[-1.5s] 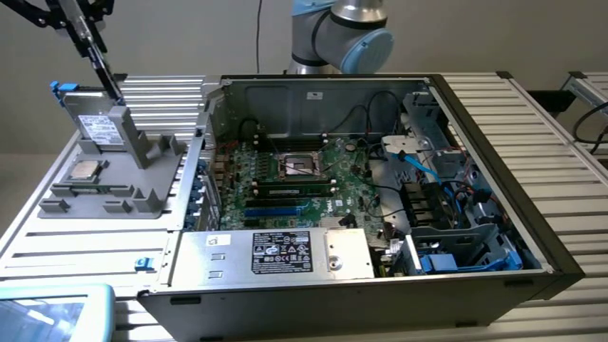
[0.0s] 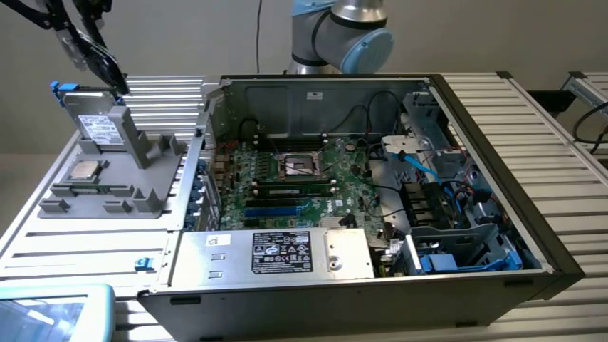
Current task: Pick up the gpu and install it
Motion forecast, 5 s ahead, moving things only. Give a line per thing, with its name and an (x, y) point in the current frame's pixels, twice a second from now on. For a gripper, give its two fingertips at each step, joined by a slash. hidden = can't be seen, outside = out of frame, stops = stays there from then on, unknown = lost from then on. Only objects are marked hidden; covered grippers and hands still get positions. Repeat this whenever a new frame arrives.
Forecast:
graphics card: (96, 60) (94, 59) (92, 59) (89, 58) (86, 58) (82, 57) stops

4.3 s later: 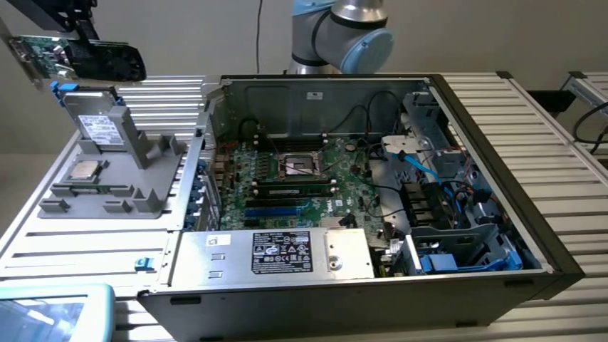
graphics card: (78, 58) (78, 58) (79, 58) (81, 59) (86, 60) (91, 60) (97, 61) (104, 63) (111, 64) (121, 66) (133, 68)
gripper: (92, 49)/(86, 55) (92, 49)/(86, 55) (92, 49)/(86, 55) (94, 49)/(88, 56) (102, 51)/(96, 57) (106, 51)/(100, 57) (110, 51)/(105, 57) (115, 51)/(109, 57) (124, 53)/(118, 59) (137, 55)/(132, 62) (147, 57)/(143, 64)

